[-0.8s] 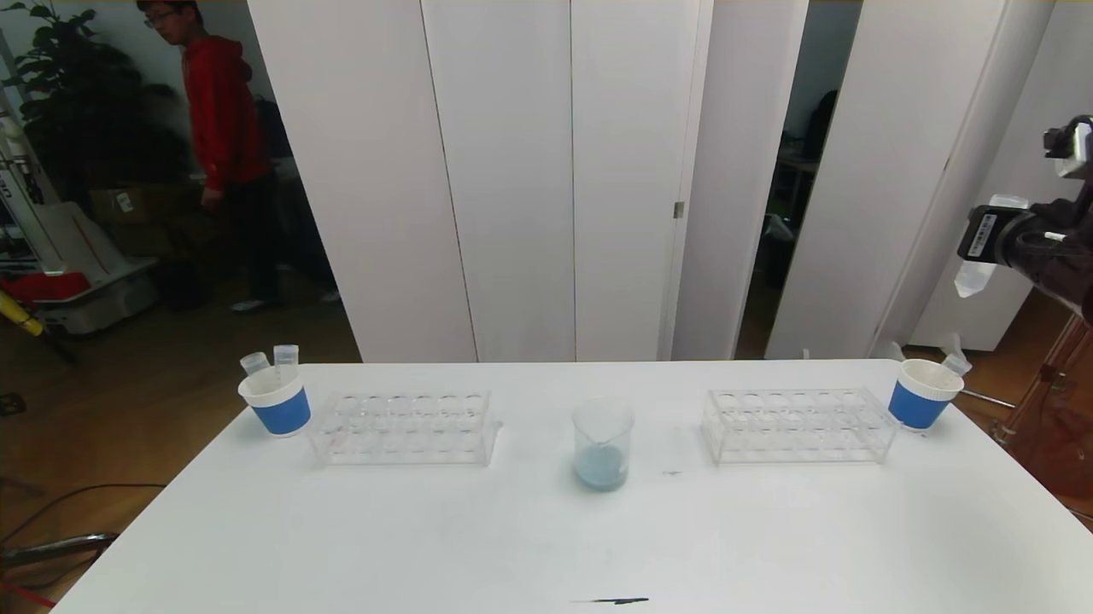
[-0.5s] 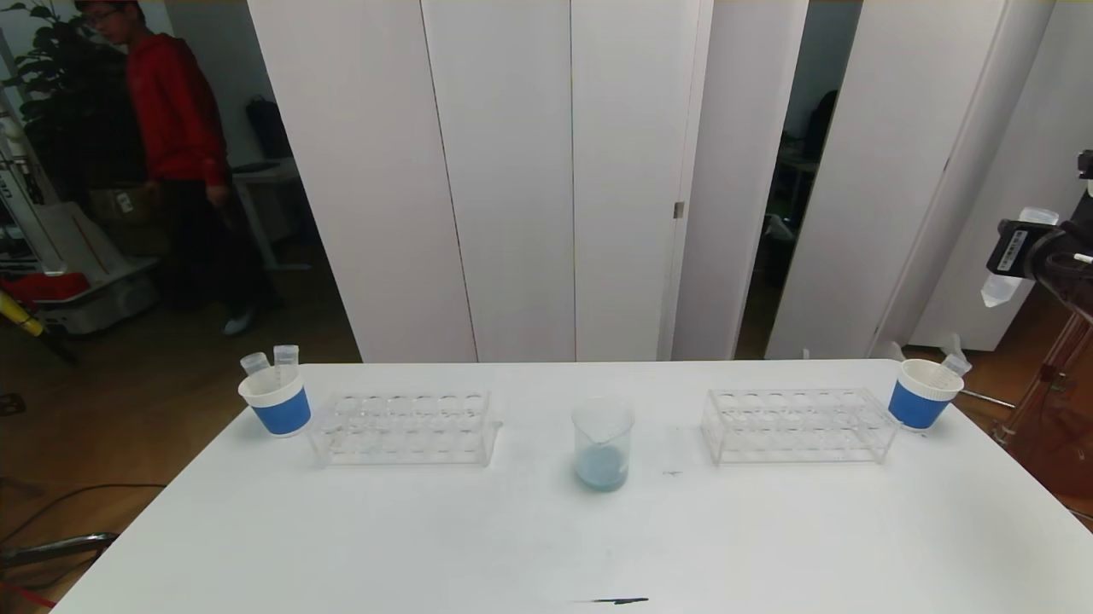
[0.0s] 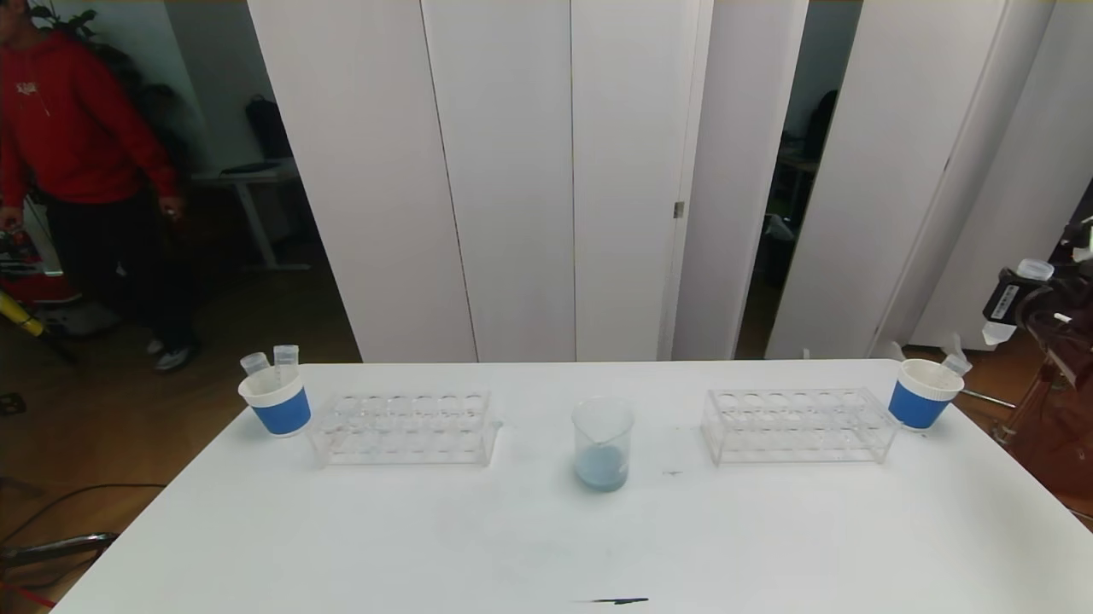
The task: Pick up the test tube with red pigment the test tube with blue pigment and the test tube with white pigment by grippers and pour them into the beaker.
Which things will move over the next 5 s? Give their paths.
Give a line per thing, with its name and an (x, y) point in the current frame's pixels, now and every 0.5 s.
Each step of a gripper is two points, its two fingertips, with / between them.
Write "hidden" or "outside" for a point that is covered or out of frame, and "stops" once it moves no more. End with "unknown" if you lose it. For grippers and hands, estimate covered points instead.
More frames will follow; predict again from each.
clear plastic test tube: (1013, 304) (987, 324) (962, 345) (940, 355) (930, 373) (925, 384) (923, 385) (922, 385) (918, 385) hidden hidden
robot's right gripper: (1007, 281)/(1037, 285) (985, 324)/(1011, 328) (959, 328)/(984, 332) (931, 333)/(955, 337) (931, 352)/(954, 356) (925, 364)/(948, 368) (925, 365)/(948, 368) (902, 359)/(974, 372) (905, 359)/(979, 372) (888, 346)/(962, 357) (882, 328)/(959, 337)

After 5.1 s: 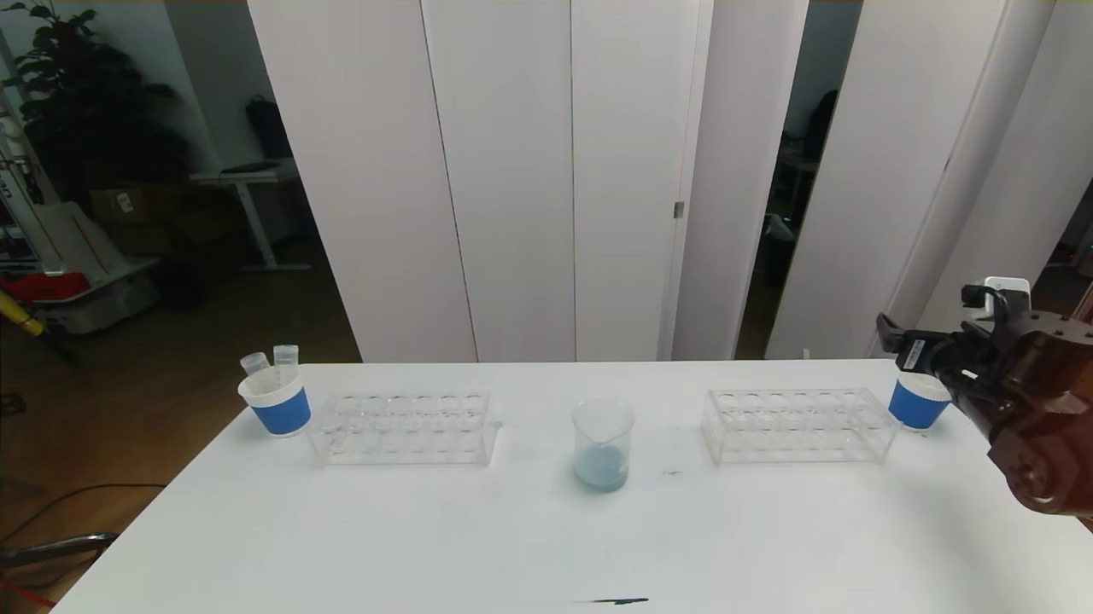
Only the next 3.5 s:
robot's right gripper: (881, 324)/(960, 333) (876, 317)/(963, 321) (935, 345)/(1041, 347) (1023, 402)/outside outside outside outside outside

